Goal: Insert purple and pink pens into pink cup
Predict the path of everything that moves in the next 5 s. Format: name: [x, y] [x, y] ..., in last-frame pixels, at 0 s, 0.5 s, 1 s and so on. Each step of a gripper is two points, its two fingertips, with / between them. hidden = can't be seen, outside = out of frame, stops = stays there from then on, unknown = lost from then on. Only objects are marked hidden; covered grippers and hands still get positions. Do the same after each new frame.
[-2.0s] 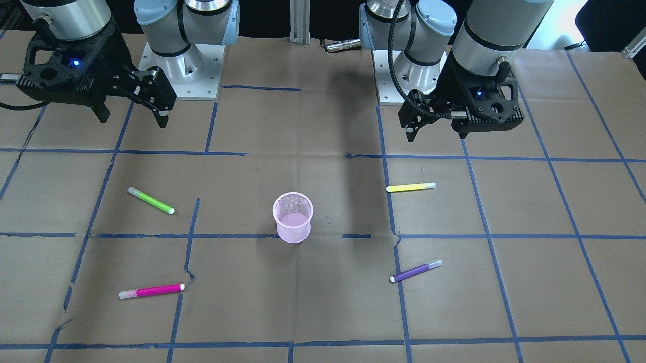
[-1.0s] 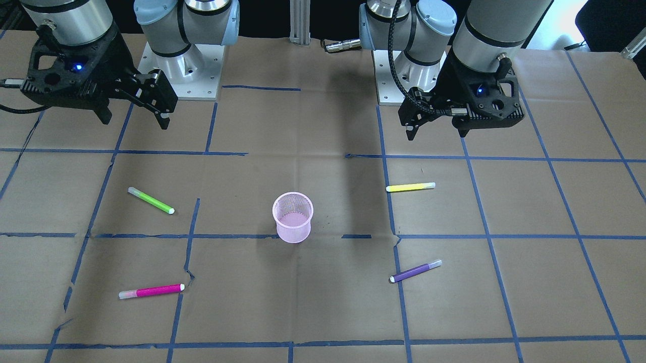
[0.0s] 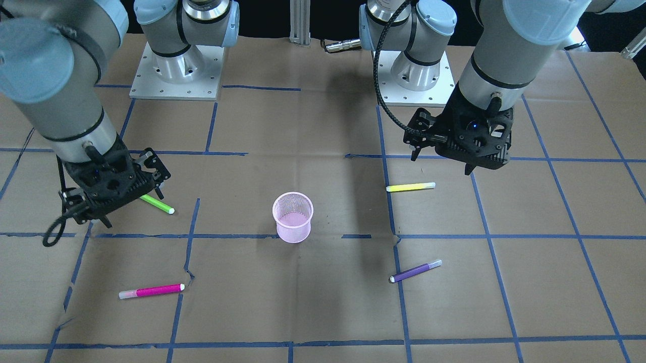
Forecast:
pink pen: [151, 291] [151, 291] [151, 291] [151, 291] [151, 291] [151, 291] [151, 291] [151, 291] [153, 288] [165, 281] [177, 273]
robot's left gripper: [463, 171]/[415, 158] [454, 189]/[416, 157] [459, 213]/[430, 178] [445, 258]/[421, 221] [437, 292]/[417, 255] [423, 296]/[406, 260] [408, 287]/[394, 251] [421, 285]/[405, 250] [420, 287]/[405, 253] [421, 287]/[407, 256] [427, 281]/[420, 266]
robot's right gripper: [160, 196]/[112, 221] [163, 234]/[128, 268] [165, 258]/[148, 297] [168, 264]/[162, 303] [171, 266]/[166, 303] [175, 269]/[172, 300] [177, 270]/[174, 300] [177, 272]/[174, 299] [176, 281]/[175, 290] [167, 291]/[165, 299] [194, 271]/[191, 280]

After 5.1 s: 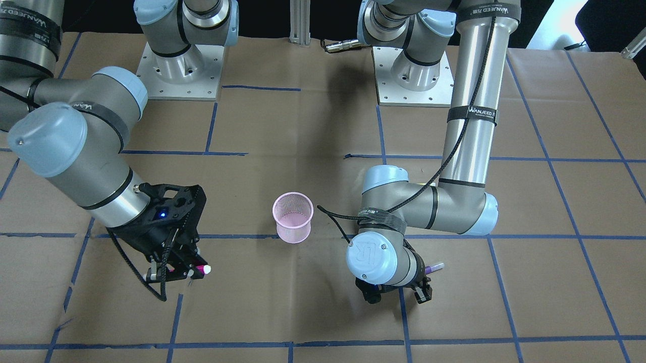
pink pen: [179, 272] [221, 239] [254, 215] [271, 210] [287, 205] [300, 203] [298, 208] [297, 213] stops
purple pen: [418, 273] [419, 274] [420, 276] [422, 277] [423, 278] [424, 275] [426, 256] [428, 237] [428, 214] [416, 155] [400, 158]
robot's left gripper: [427, 280]/[421, 267] [427, 277]/[424, 271] [427, 280]/[422, 268] [426, 280]/[422, 270] [425, 281]/[422, 274] [430, 282]/[427, 276] [443, 277]/[440, 270] [447, 258]/[443, 251] [430, 219]/[427, 212] [418, 163]/[415, 156] [416, 151]/[413, 144]
robot's right gripper: [202, 267]/[199, 275] [255, 225]/[253, 233] [300, 191]/[298, 198] [318, 181]/[316, 187] [317, 184]/[315, 191] [319, 192]/[317, 199] [321, 197]/[319, 203] [319, 203]/[317, 209] [317, 204]/[312, 219] [309, 195]/[296, 222] [264, 159]/[240, 190]

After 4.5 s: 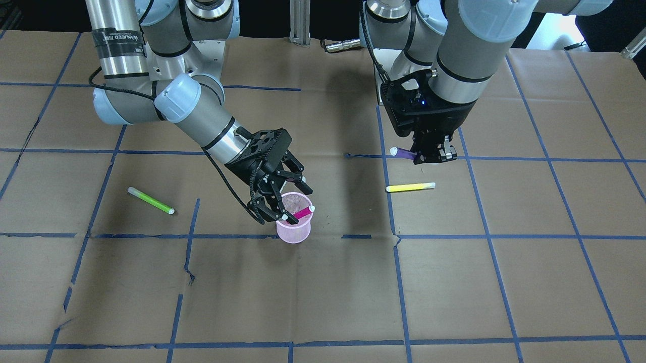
purple pen: [416, 155] [400, 158] [384, 160] [351, 177] [311, 200] [297, 199] [283, 199] [282, 204] [293, 214] stops
robot's left gripper: [418, 163]/[415, 156] [416, 151]/[413, 144] [394, 159]/[391, 152] [351, 190]/[348, 183] [305, 212]/[301, 205] [273, 225]/[270, 218] [277, 207]/[273, 201] [280, 208]/[277, 202] [282, 215]/[274, 202] [302, 223]/[280, 193] [359, 204]/[327, 176]
robot's right gripper: [309, 195]/[296, 222] [264, 159]/[240, 190] [191, 117]/[145, 145] [156, 115]/[101, 115] [177, 116]/[125, 110] [171, 118]/[120, 110] [161, 117]/[110, 106] stops

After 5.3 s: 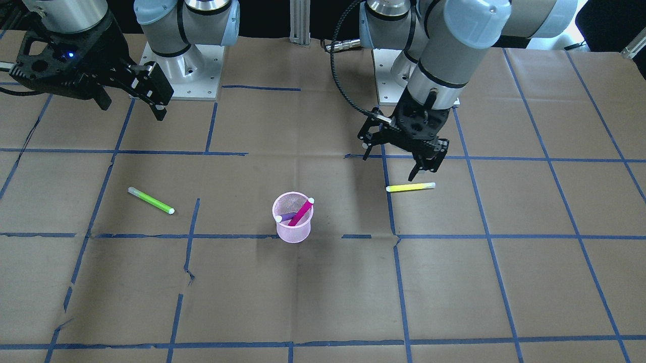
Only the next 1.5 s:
robot's left gripper: [408, 179]/[367, 160] [451, 135]/[408, 131] [458, 112]/[414, 115] [464, 122]/[419, 125]

